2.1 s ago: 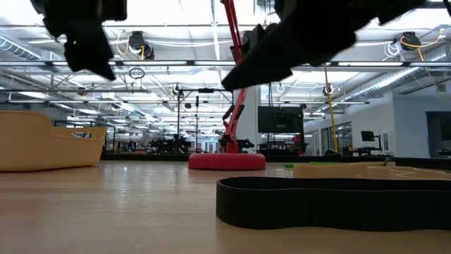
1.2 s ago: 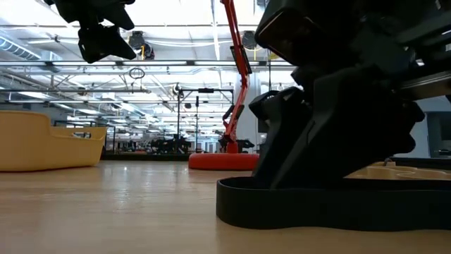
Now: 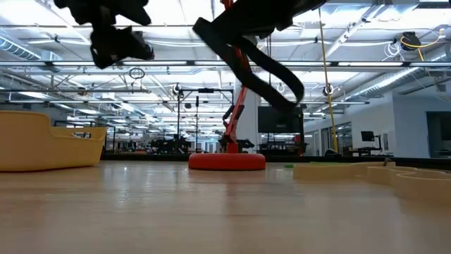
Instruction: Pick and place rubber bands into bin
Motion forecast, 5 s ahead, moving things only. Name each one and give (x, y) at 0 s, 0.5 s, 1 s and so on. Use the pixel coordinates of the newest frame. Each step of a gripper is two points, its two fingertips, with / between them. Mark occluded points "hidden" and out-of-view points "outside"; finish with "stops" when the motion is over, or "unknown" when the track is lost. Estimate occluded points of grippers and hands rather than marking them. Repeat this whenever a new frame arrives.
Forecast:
wide black rubber band: (250, 65) (233, 70) (231, 73) (213, 74) (169, 106) (107, 91) (59, 102) (47, 116) (45, 126) (48, 131) (52, 136)
robot's left gripper: (151, 57)/(149, 24) (198, 64)/(197, 29) (212, 46)/(211, 25) (211, 38)/(211, 37) (196, 59)/(196, 58) (141, 50)/(141, 50) (96, 74)/(96, 74) (77, 97)/(77, 97) (56, 126)/(57, 126) (52, 129)/(55, 129) (53, 129)/(56, 129)
robot's right gripper: (211, 31)/(211, 31) (210, 35)/(210, 35) (210, 35)/(210, 35) (210, 35)/(210, 35) (214, 41)/(215, 45) (224, 54)/(224, 59) (226, 58)/(226, 62) (226, 58)/(226, 62) (229, 61)/(229, 66) stops

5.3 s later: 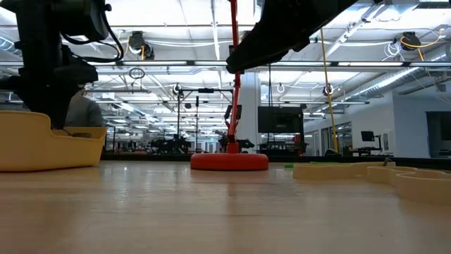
wide tan rubber band: (342, 170) (342, 170) (342, 170) (340, 170) (315, 150) (256, 97) (251, 62) (256, 62) (249, 70) stops
robot's left gripper: (50, 129)/(59, 129) (48, 129)/(63, 129) (49, 129)/(64, 129) (49, 129)/(64, 129) (63, 128)/(74, 126) (145, 75)/(148, 66) (176, 44)/(176, 24) (214, 38)/(213, 15) (219, 28)/(218, 4) (220, 30)/(219, 8) (228, 42)/(229, 20)
robot's right gripper: (230, 63)/(230, 68) (284, 116)/(273, 112) (311, 149)/(298, 141) (329, 179)/(322, 174) (291, 145)/(291, 145) (252, 64)/(252, 64) (237, 27)/(237, 27) (237, 27)/(237, 27) (236, 30)/(236, 30) stops

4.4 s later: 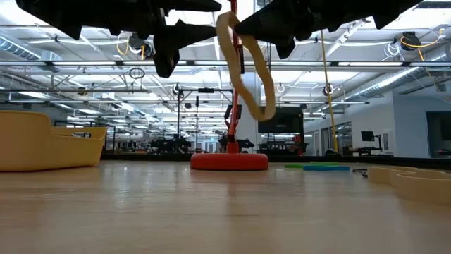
wide tan rubber band: (247, 66) (249, 68) (248, 72) (228, 78) (207, 83) (167, 80) (113, 80) (76, 115) (46, 113) (52, 120) (55, 133)
robot's left gripper: (220, 30)/(219, 7) (223, 45)/(223, 23) (233, 38)/(233, 21) (233, 32)/(233, 31) (232, 34)/(232, 32) (186, 37)/(186, 37) (132, 45)/(132, 45) (92, 87)/(93, 87) (62, 88)/(63, 88) (70, 104)/(71, 104) (50, 128)/(52, 129)
robot's right gripper: (236, 30)/(236, 30) (236, 31)/(236, 31) (237, 32)/(237, 32) (237, 30)/(237, 31) (246, 27)/(242, 42) (286, 31)/(268, 55) (299, 52)/(280, 73) (292, 59)/(277, 77) (285, 66)/(272, 81) stops

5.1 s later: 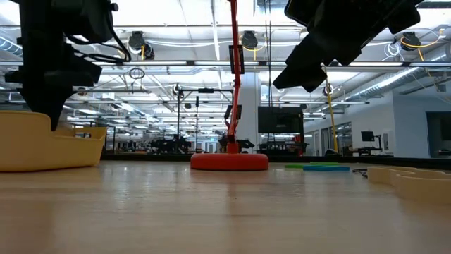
wide tan rubber band: (416, 183) (416, 183) (416, 183) (416, 183) (416, 183) (383, 163) (341, 138) (298, 122) (256, 108) (220, 98) (216, 100)
robot's left gripper: (47, 129)/(50, 130) (45, 129)/(49, 131) (41, 129)/(49, 131) (41, 128)/(53, 132) (41, 128)/(53, 132) (42, 128)/(54, 132) (53, 123)/(64, 126) (132, 87)/(141, 73) (182, 59)/(186, 27) (211, 56)/(211, 15) (210, 41)/(209, 35)
robot's right gripper: (285, 65)/(275, 83) (286, 65)/(275, 83) (340, 111)/(315, 117) (379, 148)/(347, 140) (390, 179)/(362, 171) (372, 172)/(371, 172) (283, 87)/(283, 87) (243, 43)/(243, 43) (228, 38)/(228, 38) (201, 49)/(201, 49) (201, 51)/(201, 51)

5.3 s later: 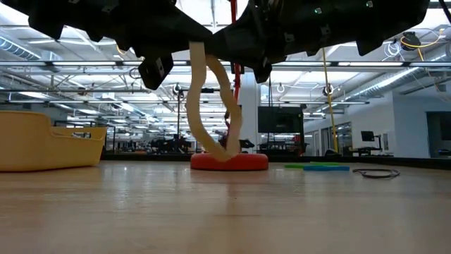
wide tan rubber band: (214, 102) (187, 103) (161, 104) (123, 111) (81, 119) (49, 126) (52, 131) (52, 141) hidden hidden hidden
robot's left gripper: (208, 37)/(208, 36) (208, 44)/(208, 44) (184, 50)/(184, 49) (134, 45)/(134, 45) (69, 81)/(69, 81) (48, 121)/(50, 121) (49, 123)/(50, 123) (46, 123)/(54, 124) (58, 123)/(68, 123) stops
robot's right gripper: (201, 50)/(201, 51) (200, 44)/(202, 53) (251, 59)/(249, 71) (288, 110)/(287, 117) (291, 117)/(291, 124) (281, 106)/(281, 114) (308, 131)/(304, 134) (352, 148)/(346, 146) (357, 145)/(342, 139) (363, 160)/(345, 153) (370, 172)/(351, 165)

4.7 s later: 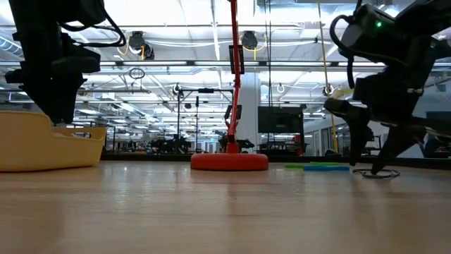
thin black rubber band: (376, 173) (376, 173) (376, 173) (374, 173) (340, 143) (291, 99) (267, 79) (235, 81) (217, 82) (203, 84) (230, 86)
robot's left gripper: (58, 123)/(69, 123) (58, 123)/(69, 123) (59, 123)/(71, 122) (65, 122)/(77, 121) (74, 122)/(86, 119) (117, 104)/(125, 94) (165, 52)/(164, 32) (197, 48)/(194, 22) (208, 33)/(206, 4) (212, 41)/(212, 14) (214, 38)/(214, 34)
robot's right gripper: (368, 168)/(350, 161) (371, 173)/(353, 167) (393, 195)/(379, 191) (384, 193)/(383, 193) (331, 144)/(331, 144) (280, 63)/(280, 63) (253, 40)/(253, 40) (222, 43)/(222, 43) (218, 43)/(218, 43) stops

